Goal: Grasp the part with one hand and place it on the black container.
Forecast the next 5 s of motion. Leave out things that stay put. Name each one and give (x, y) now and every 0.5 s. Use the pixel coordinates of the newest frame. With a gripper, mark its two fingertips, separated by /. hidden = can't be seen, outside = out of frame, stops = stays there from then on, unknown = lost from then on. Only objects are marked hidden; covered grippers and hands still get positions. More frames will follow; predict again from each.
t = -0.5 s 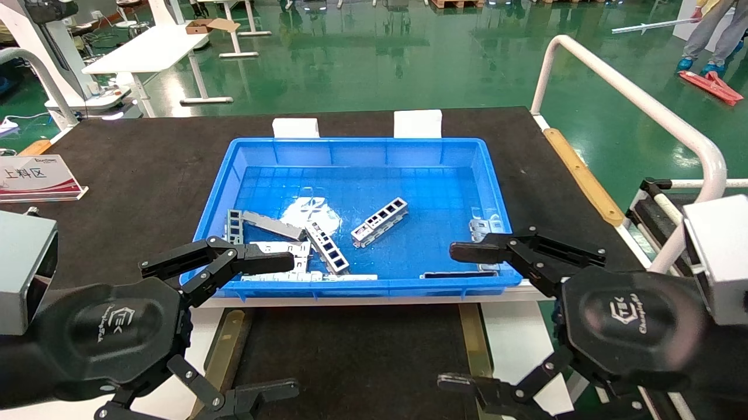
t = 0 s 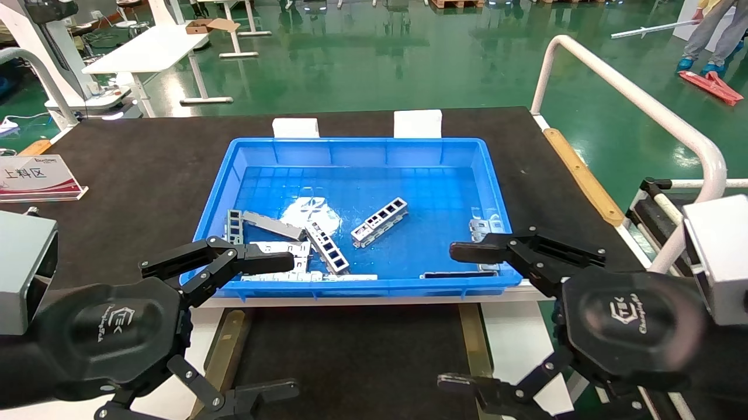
robot's left gripper: (250, 375)/(256, 267) (250, 375)/(256, 267) (255, 373)/(260, 269) (309, 337)/(300, 257) (368, 261)/(345, 210) (397, 211)/(369, 176) (397, 215)/(369, 183) (391, 229)/(363, 200) (389, 232)/(363, 207) (386, 231)/(369, 215) (388, 216)/(381, 209)
robot's right gripper: (455, 364)/(461, 264) (455, 364)/(461, 264) (455, 364)/(461, 264) (456, 364)/(461, 264) (456, 364)/(461, 264) (456, 364)/(461, 264) (456, 364)/(461, 264) (456, 364)/(461, 264) (452, 357)/(457, 267) (442, 339)/(447, 279) (438, 317)/(440, 297)

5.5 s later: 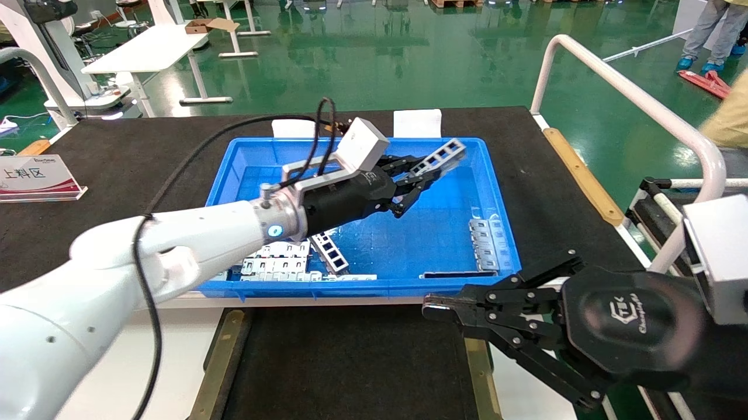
slotted gray metal bracket: (429, 166) (426, 236) (410, 348) (379, 383) (368, 358) (369, 353) (370, 351) (370, 355) (370, 358) stops
robot's left gripper: (419, 177)/(413, 171) (421, 217)/(416, 207) (400, 330)/(395, 319) (377, 375)/(371, 366) (368, 359)/(361, 356) (368, 351)/(360, 350) (370, 351)/(362, 351) (368, 357)/(360, 358) (367, 364)/(359, 364) (372, 354)/(358, 355) (379, 347)/(351, 345)
robot's right gripper: (438, 309)/(438, 304) (438, 309)/(438, 304) (438, 309)/(438, 304) (438, 309)/(438, 304) (438, 309)/(438, 304) (438, 309)/(438, 304) (438, 309)/(438, 304) (438, 309)/(438, 304) (438, 309)/(438, 304) (438, 319)/(440, 295) (443, 340)/(448, 278)

